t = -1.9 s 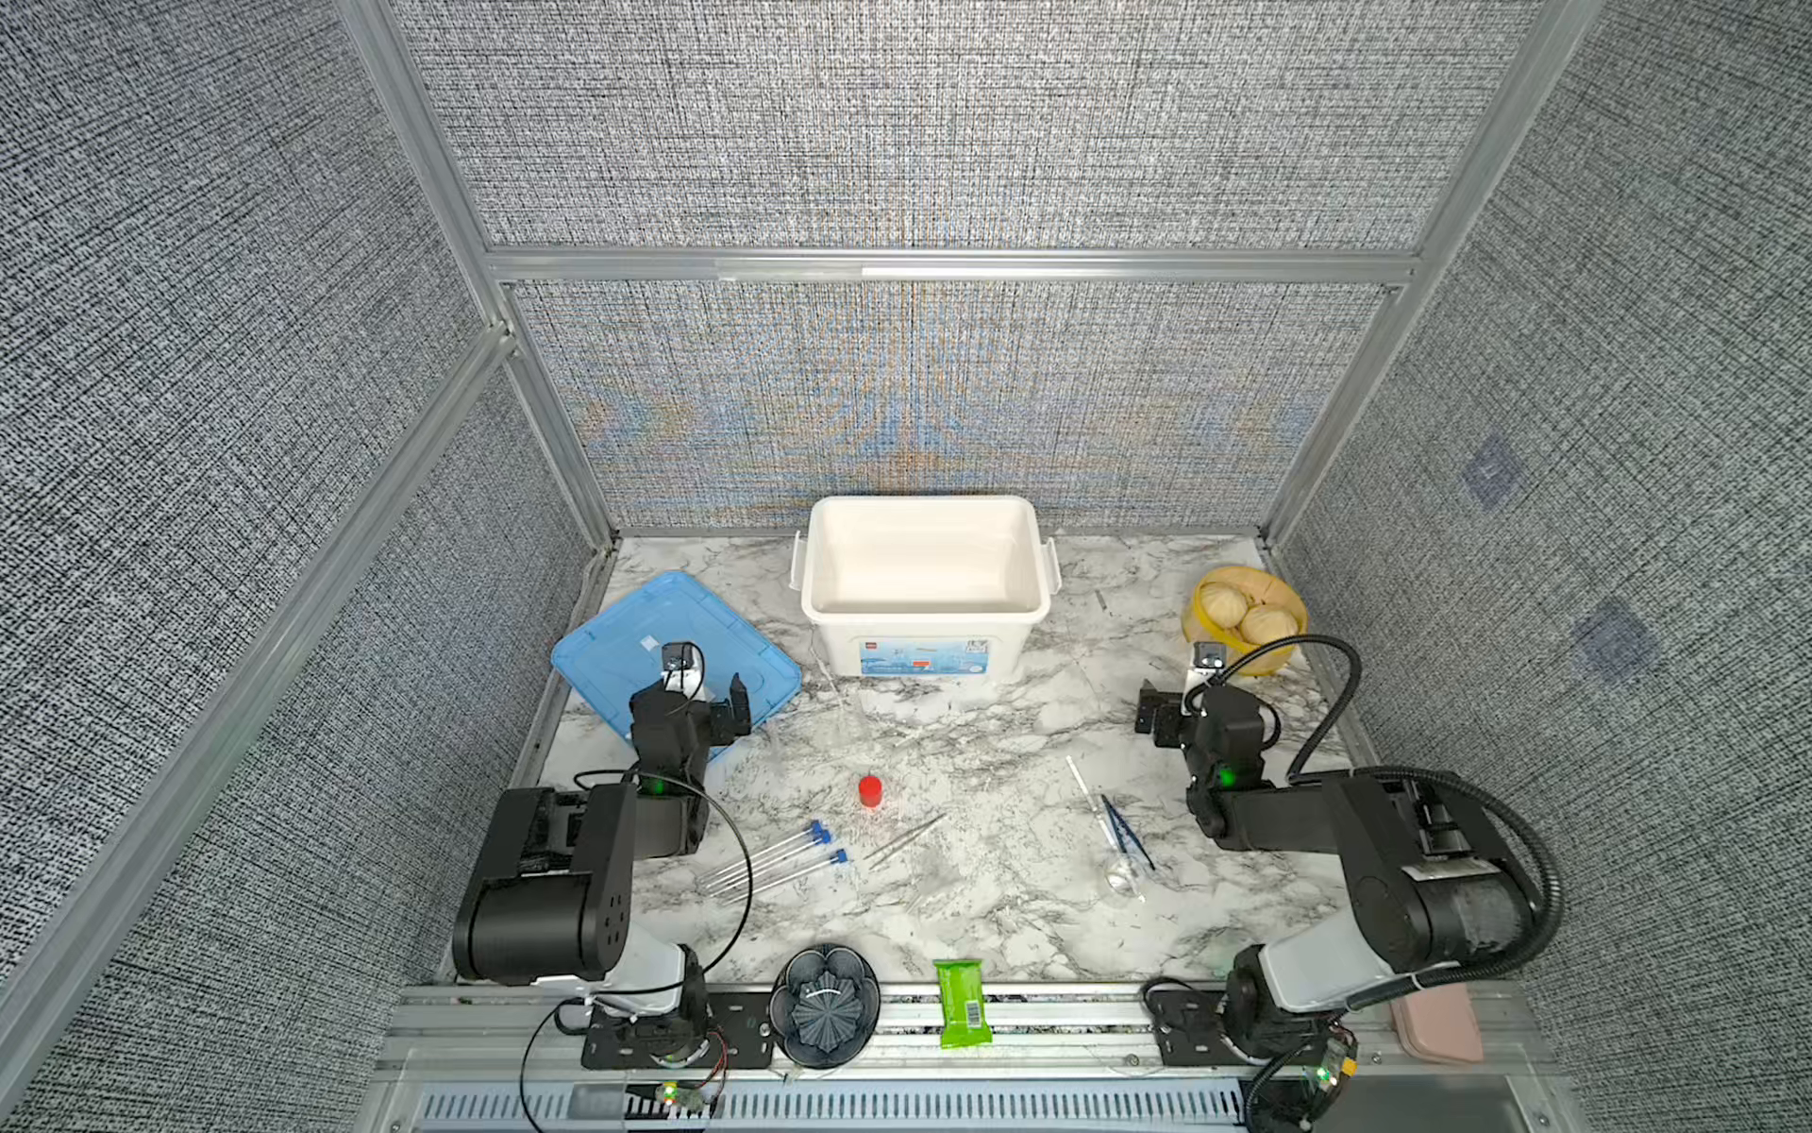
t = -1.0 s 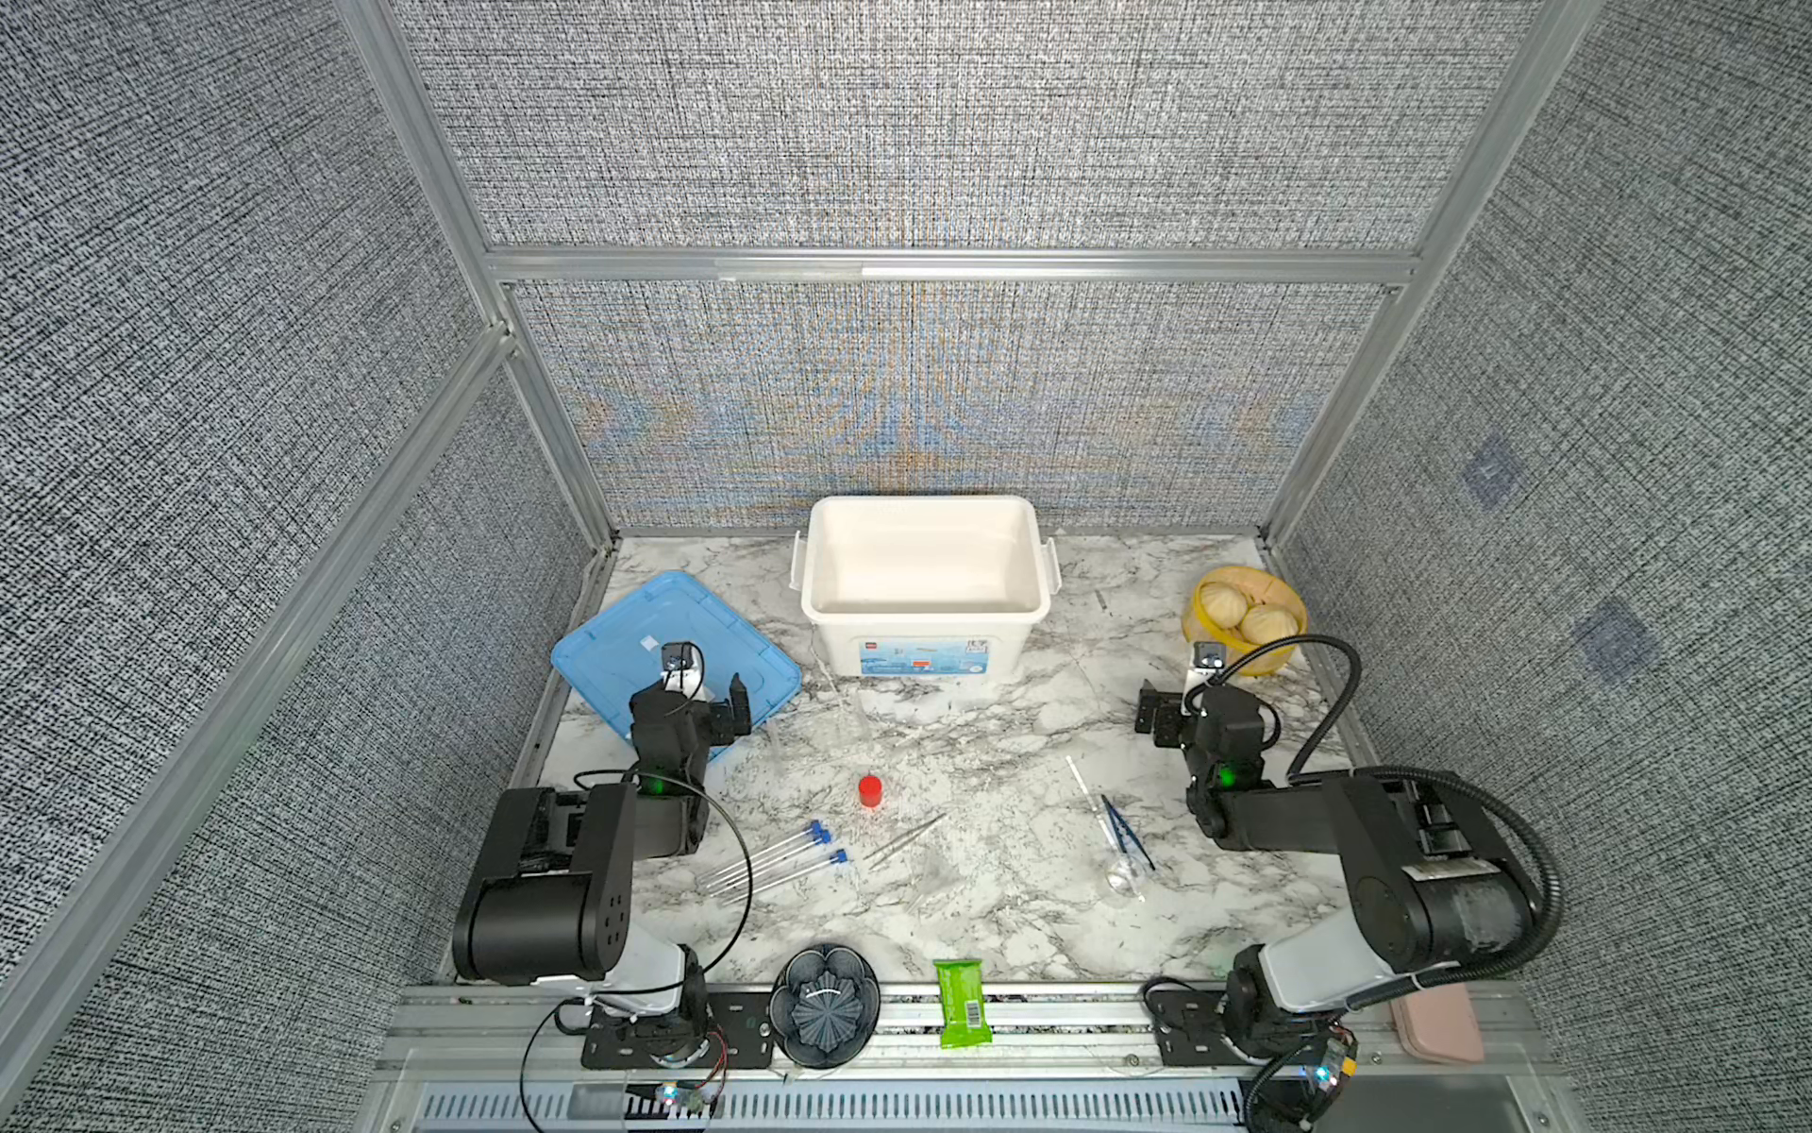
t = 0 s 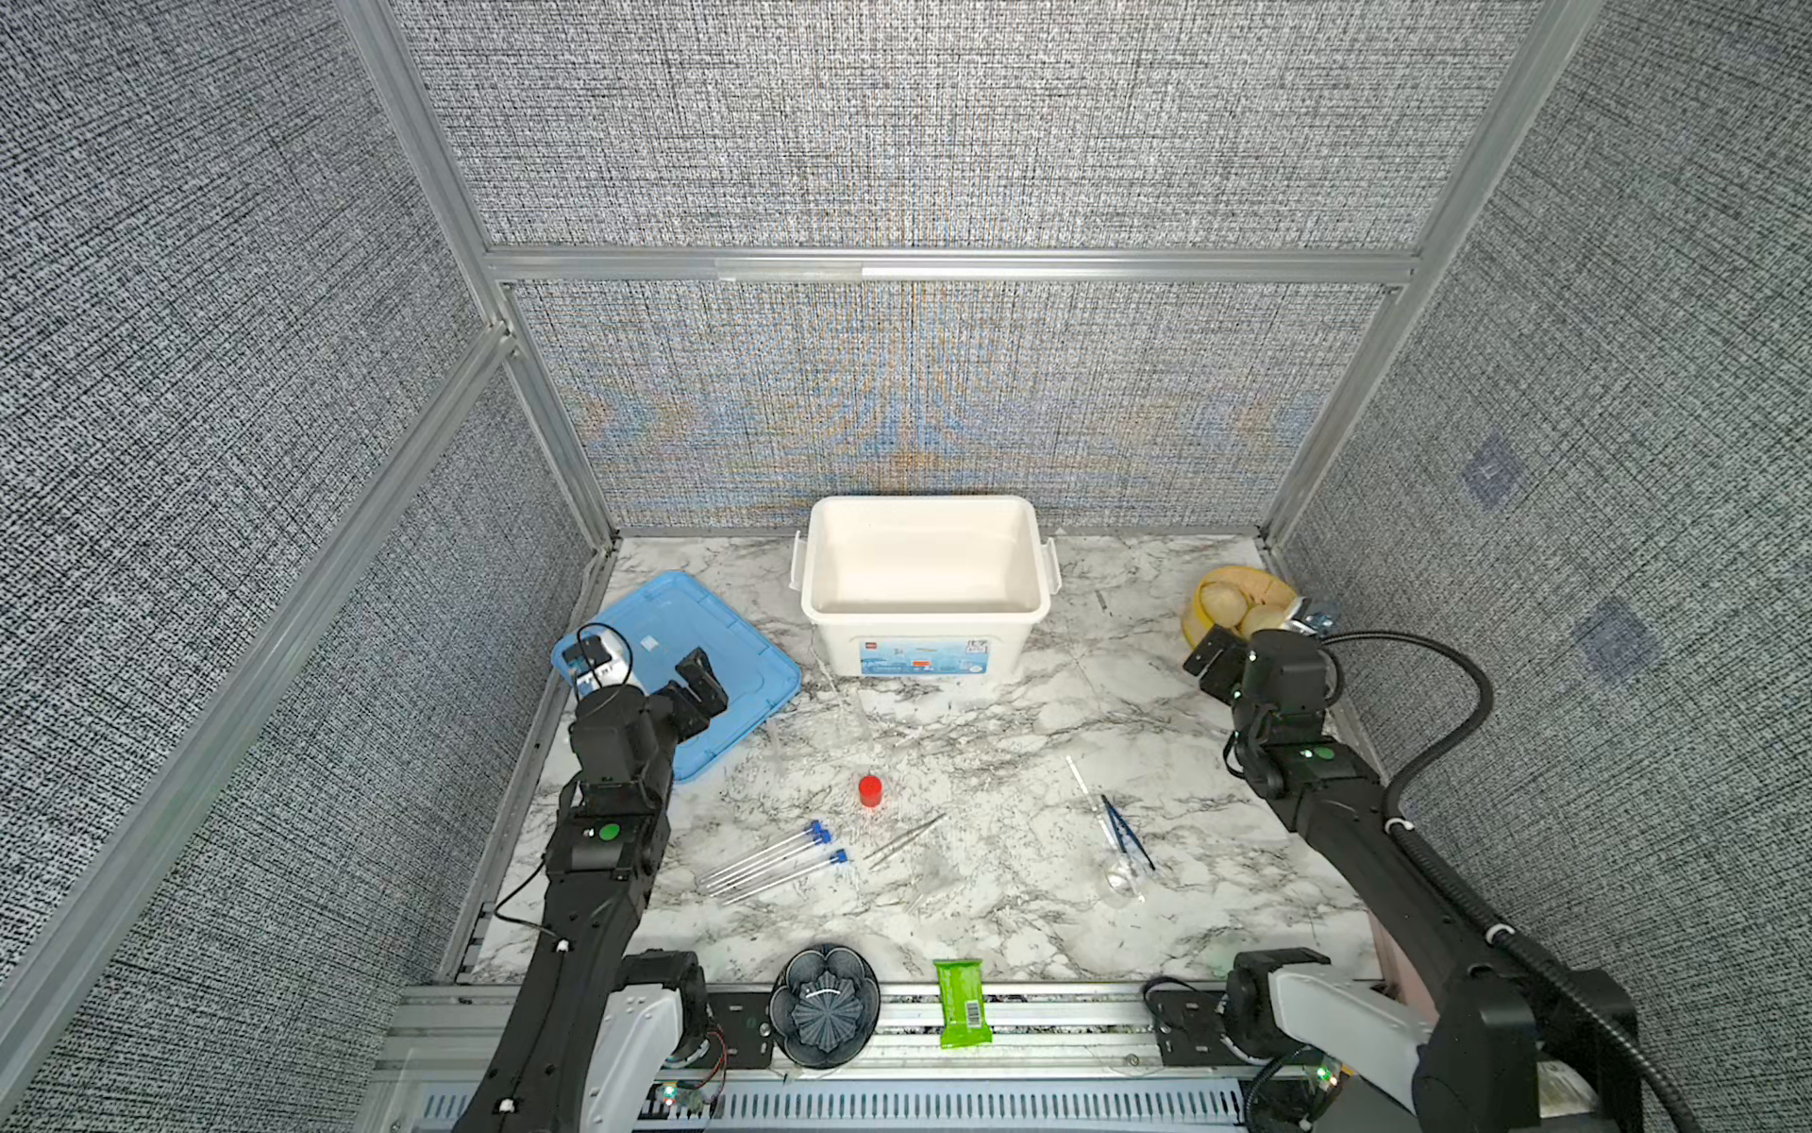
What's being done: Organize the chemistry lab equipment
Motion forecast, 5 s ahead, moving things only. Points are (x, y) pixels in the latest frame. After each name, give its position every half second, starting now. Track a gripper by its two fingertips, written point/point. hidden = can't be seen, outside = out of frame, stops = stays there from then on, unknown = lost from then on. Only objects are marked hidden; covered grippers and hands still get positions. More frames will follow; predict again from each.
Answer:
blue-capped test tube: (784, 878) (784, 878) (784, 878) (784, 878) (784, 878) (785, 874) (788, 855) (817, 799) (827, 749) (809, 737) (795, 739)
robot's left gripper: (635, 689)/(699, 652) (682, 728)/(742, 690) (706, 791)/(766, 749) (700, 824)/(761, 774) (688, 847)/(748, 791) (679, 849)/(740, 793) (690, 838)/(751, 782) (717, 808)/(776, 758) (782, 771)/(805, 717) (793, 739)/(800, 704) (800, 721)/(803, 706)
robot's right gripper: (1212, 631)/(1281, 669) (1030, 650)/(1092, 631) (903, 838)/(892, 760) (861, 878)/(846, 830) (844, 871)/(836, 845) (842, 870)/(838, 856) (838, 859)/(836, 852) (879, 801)/(879, 794) (868, 757)/(870, 751) (840, 760)/(843, 754) (829, 759)/(831, 752)

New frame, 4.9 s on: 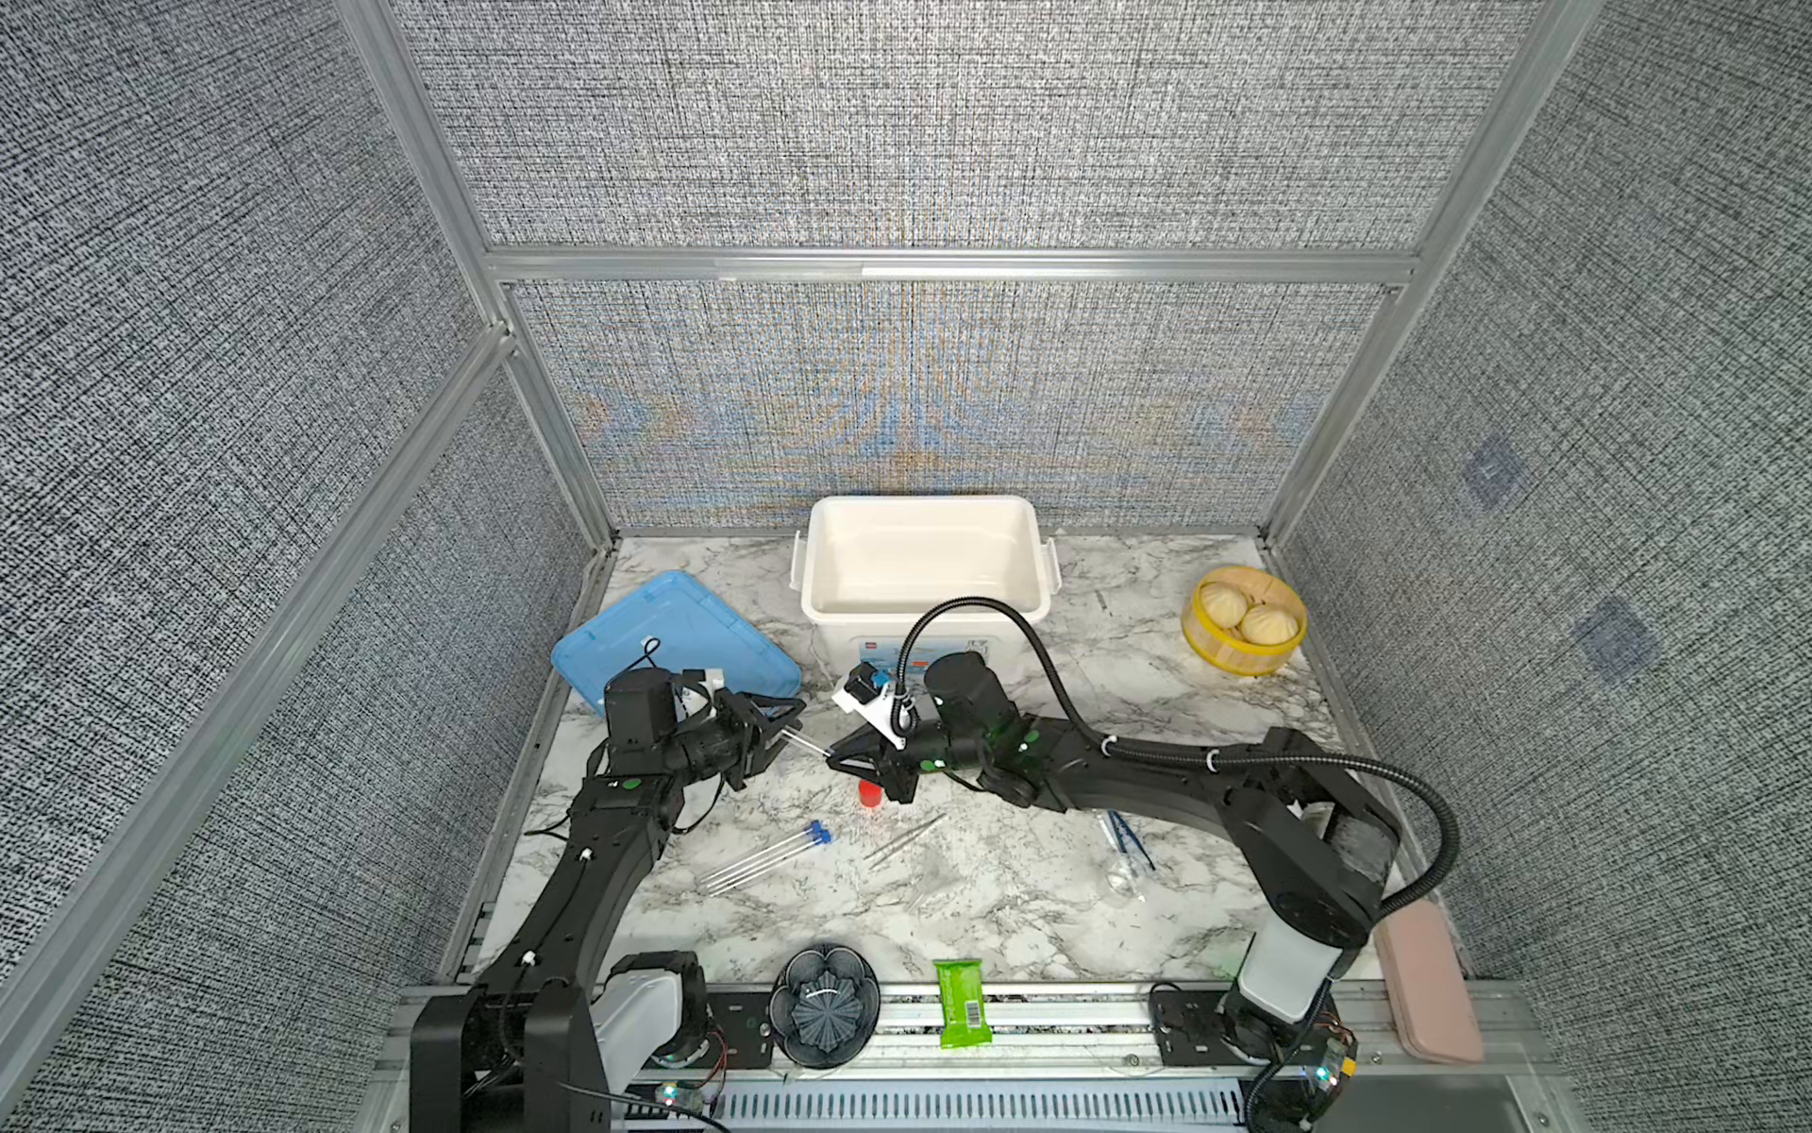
blue-capped test tube: (796, 739) (793, 740) (790, 741) (787, 742) (789, 744) (792, 743) (796, 740) (800, 737) (825, 712) (851, 691) (858, 701)
robot's left gripper: (800, 721)/(803, 704) (802, 719)/(803, 711) (803, 725)/(805, 717) (807, 730)/(807, 721) (813, 731)/(814, 723) (818, 733)/(818, 725) (820, 733)/(821, 725) (818, 744)/(821, 705) (802, 751)/(816, 703) (775, 758)/(799, 713) (753, 777)/(784, 731)
robot's right gripper: (829, 761)/(832, 754) (834, 769)/(845, 744) (859, 802)/(865, 748) (835, 749)/(844, 710) (835, 766)/(839, 739) (834, 770)/(836, 750) (833, 764)/(834, 751) (846, 739)/(847, 729) (862, 703)/(862, 695) (875, 674)/(877, 666) (865, 681)/(867, 674)

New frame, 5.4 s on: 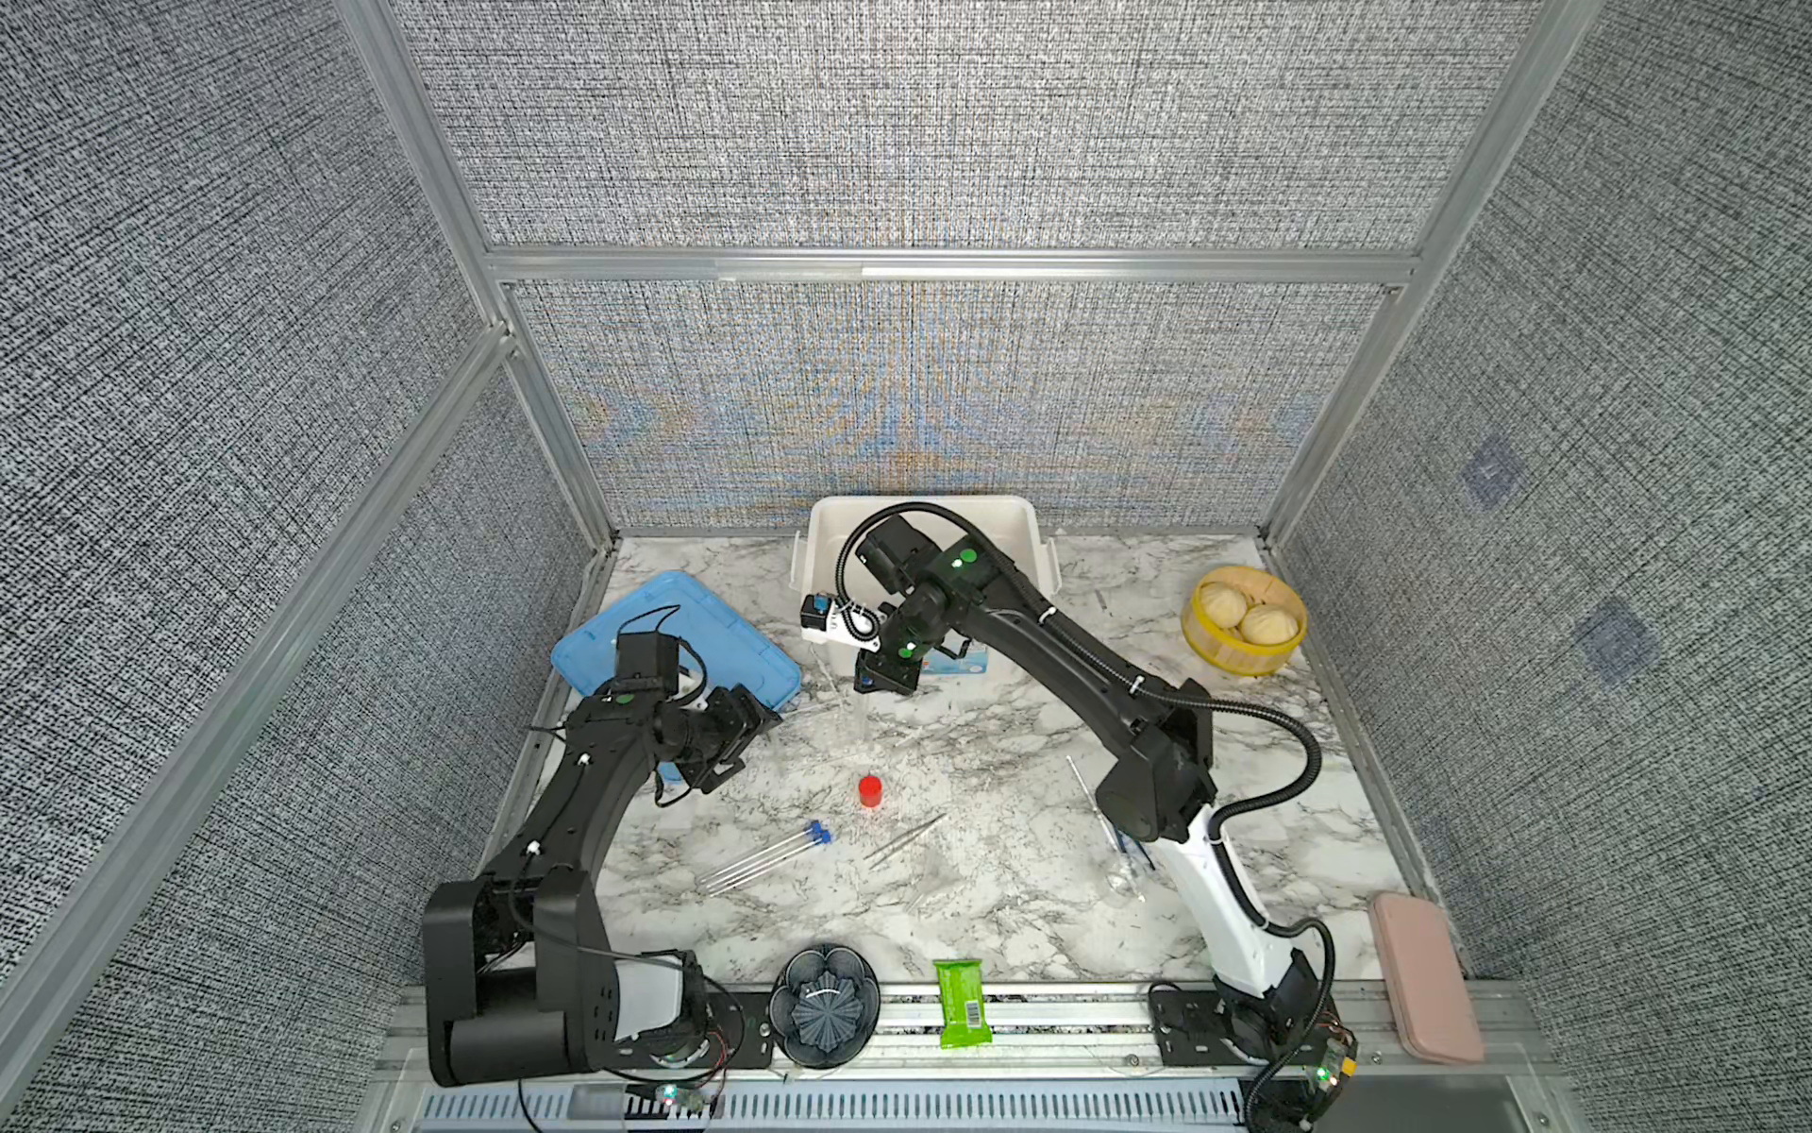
blue-capped test tube: (770, 861) (770, 861) (770, 861) (770, 861) (770, 861) (770, 861) (770, 861) (770, 863) (775, 859) (774, 813) (767, 781)
robot's left gripper: (744, 761)/(779, 720) (744, 754)/(779, 714) (742, 753)/(777, 714) (717, 769)/(759, 730) (704, 795)/(748, 753) (700, 816)/(738, 766) (710, 817)/(741, 764) (715, 816)/(744, 763) (724, 815)/(751, 762) (715, 785)/(743, 733) (737, 780)/(753, 730)
robot's right gripper: (860, 689)/(862, 680) (851, 693)/(855, 679) (843, 691)/(848, 672) (850, 706)/(858, 670) (820, 831)/(813, 795) (835, 849)/(825, 821) (832, 855)/(826, 834) (824, 852)/(819, 837) (829, 856)/(826, 848) (826, 831)/(826, 822) (817, 774)/(819, 767)

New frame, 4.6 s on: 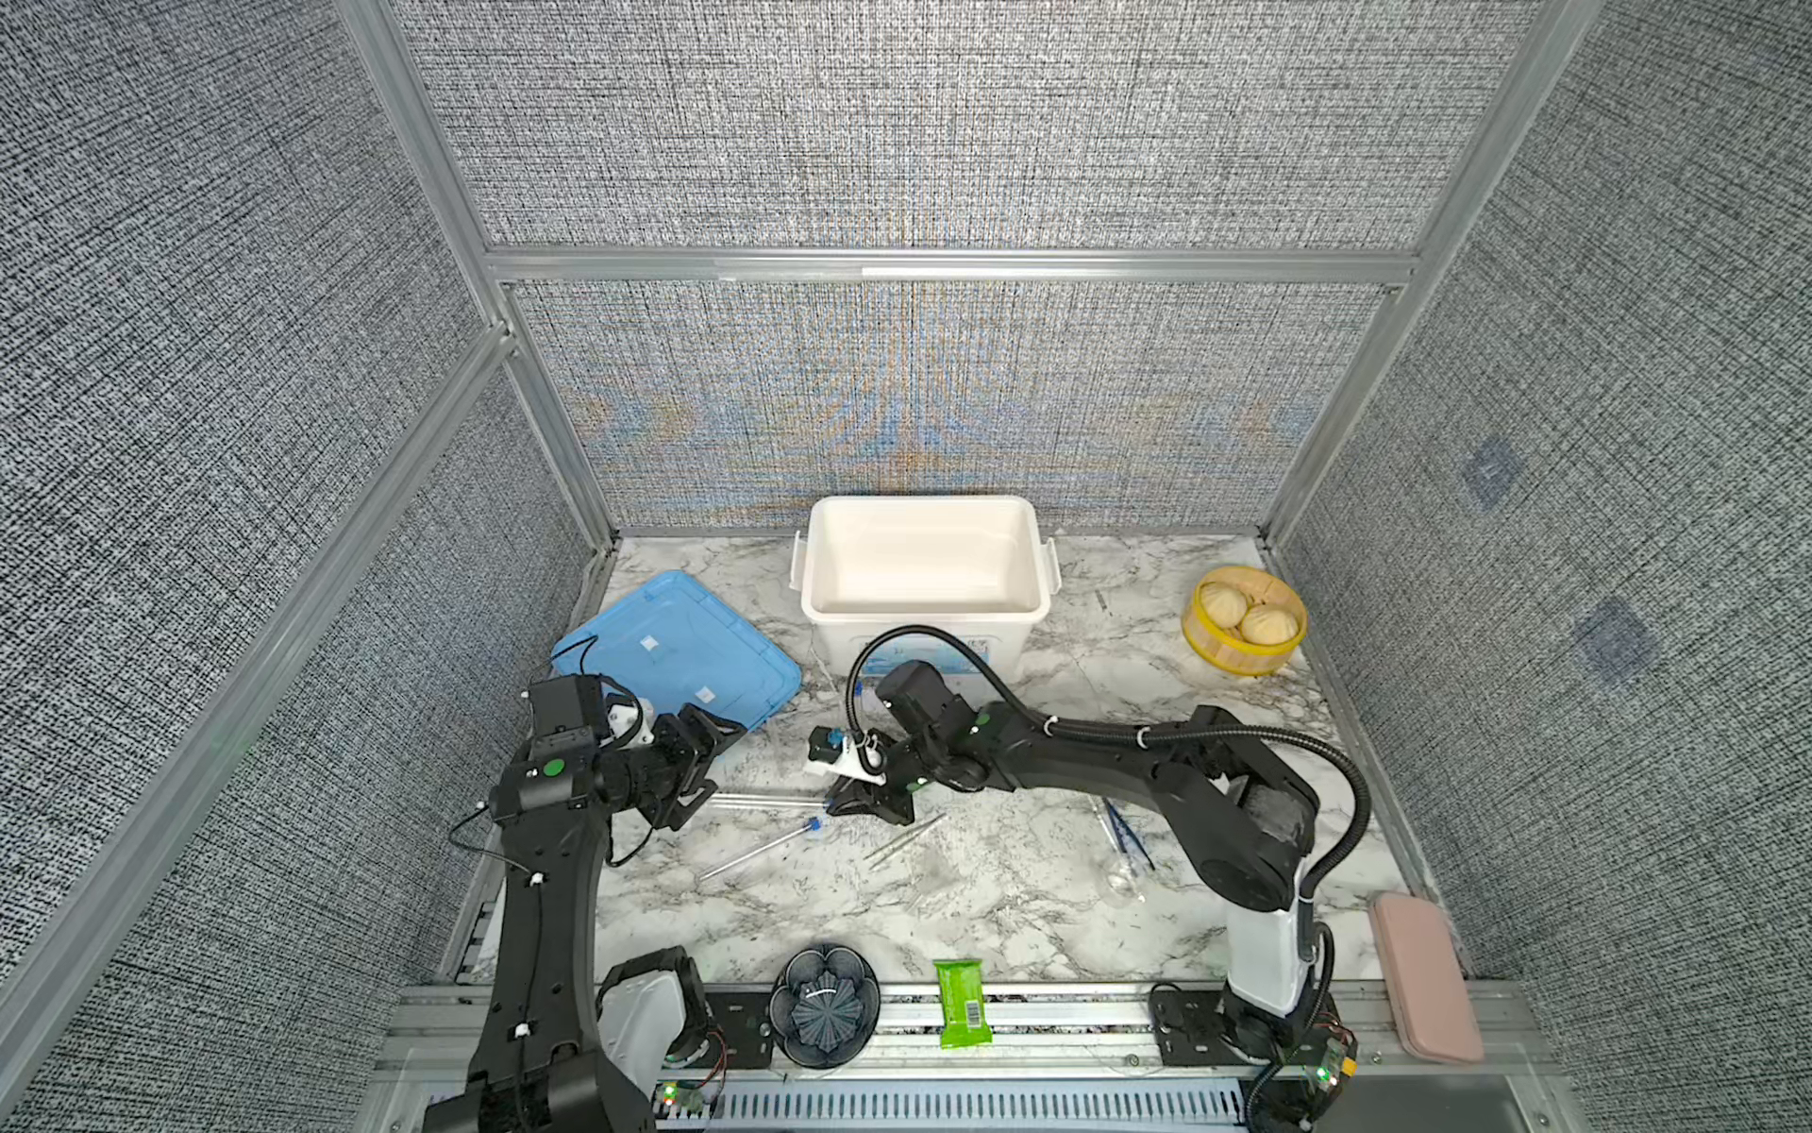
blue-capped test tube: (773, 802) (765, 776) (757, 757) (750, 759) (752, 759) (755, 761) (758, 764) (759, 767) (761, 768) (788, 748) (815, 731)
robot's left gripper: (716, 782)/(743, 730) (739, 776)/(754, 727) (750, 759)/(754, 739) (753, 751)/(755, 742) (763, 748)/(763, 740) (775, 744)/(774, 735) (779, 748)/(778, 739) (781, 751)/(781, 742) (783, 756)/(781, 737) (764, 767)/(770, 722) (725, 786)/(748, 741)
robot's right gripper: (829, 813)/(829, 804) (812, 774)/(815, 766) (791, 774)/(794, 766) (788, 780)/(794, 765) (817, 820)/(822, 777) (800, 765)/(808, 722) (791, 783)/(793, 753) (783, 774)/(784, 754) (786, 767)/(786, 761) (810, 739)/(810, 733) (831, 700)/(830, 694)

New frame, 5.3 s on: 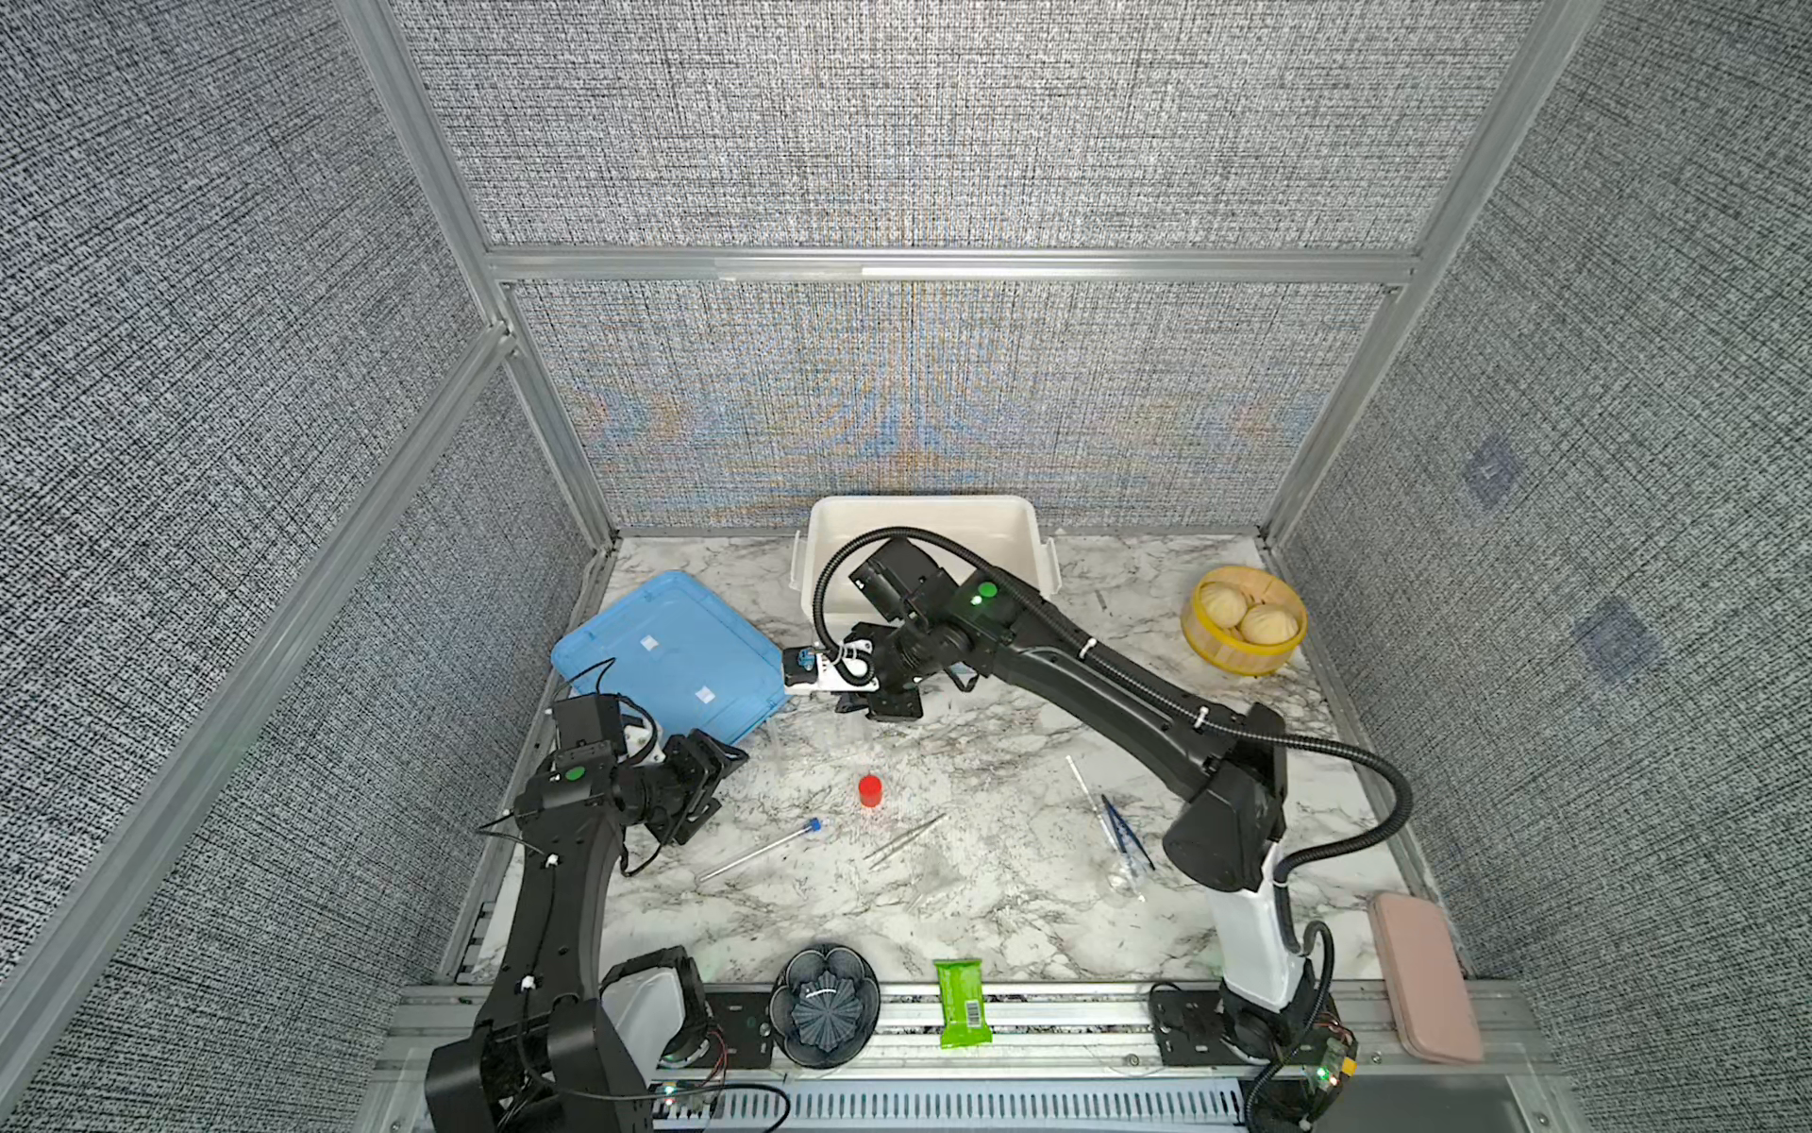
robot's left gripper: (720, 800)/(745, 757) (725, 802)/(749, 758) (728, 800)/(751, 756) (731, 799)/(753, 756) (731, 798)/(753, 755) (730, 797)/(753, 755) (729, 805)/(751, 761) (714, 806)/(739, 759) (692, 823)/(718, 773) (672, 838)/(700, 787) (673, 840)/(700, 788)
robot's right gripper: (840, 707)/(839, 701) (816, 718)/(816, 713) (817, 718)/(817, 713) (814, 703)/(814, 698) (814, 709)/(814, 703) (809, 717)/(809, 700) (805, 711)/(805, 678) (821, 784)/(811, 743) (817, 854)/(798, 813) (817, 846)/(805, 813) (819, 840)/(813, 821)

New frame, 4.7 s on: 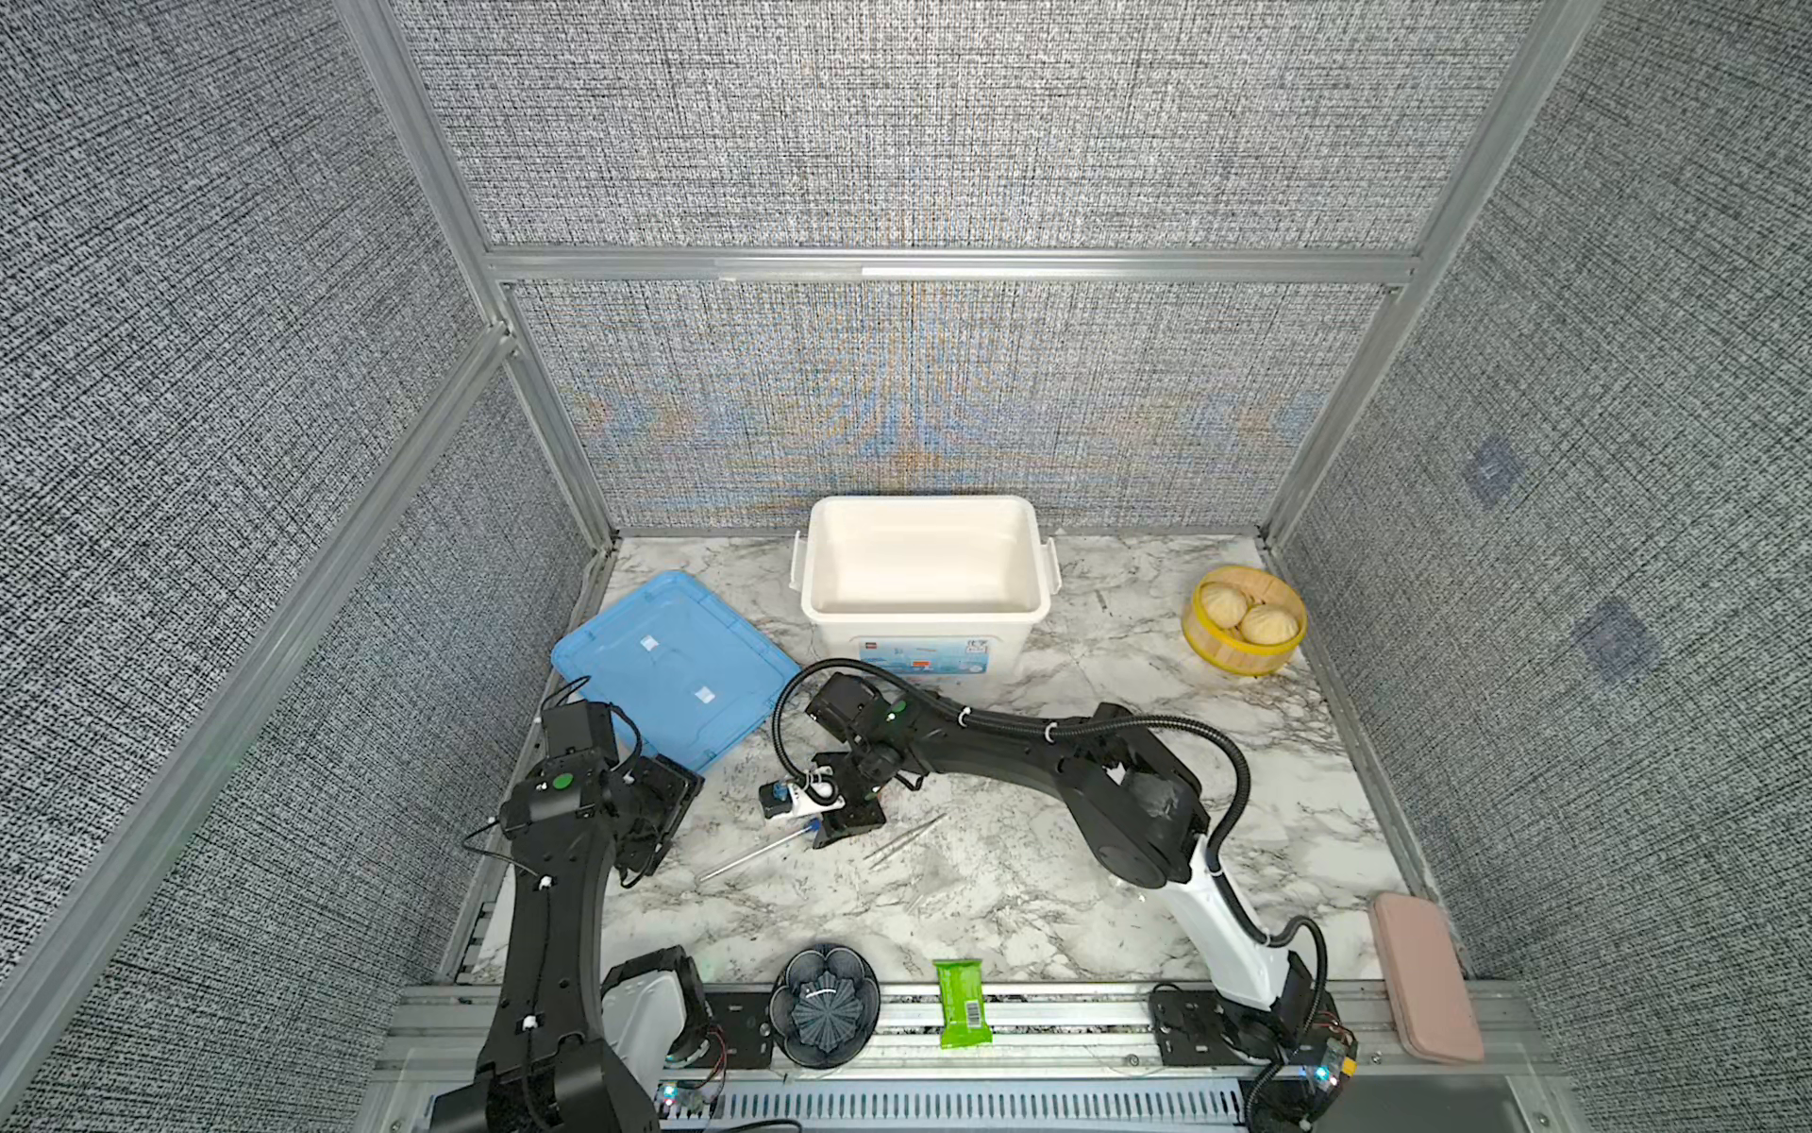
blue-capped test tube: (762, 853) (760, 841) (759, 830) (751, 808) (741, 796) (738, 797) (745, 793) stops
robot's left gripper: (670, 839)/(698, 787) (677, 843)/(703, 791) (693, 838)/(716, 786) (712, 823)/(732, 773) (730, 806)/(738, 778) (736, 797)/(738, 786) (760, 794)/(761, 783) (774, 776)/(775, 765) (782, 786)/(783, 775) (785, 789)/(785, 778) (786, 801)/(786, 769)
robot's right gripper: (817, 845)/(807, 816) (817, 838)/(813, 823) (818, 834)/(817, 827) (807, 819)/(808, 812) (782, 810)/(784, 803) (788, 813)/(791, 803) (816, 844)/(818, 807) (801, 833)/(802, 789) (809, 818)/(811, 776) (791, 814)/(789, 786) (786, 805)/(785, 797)

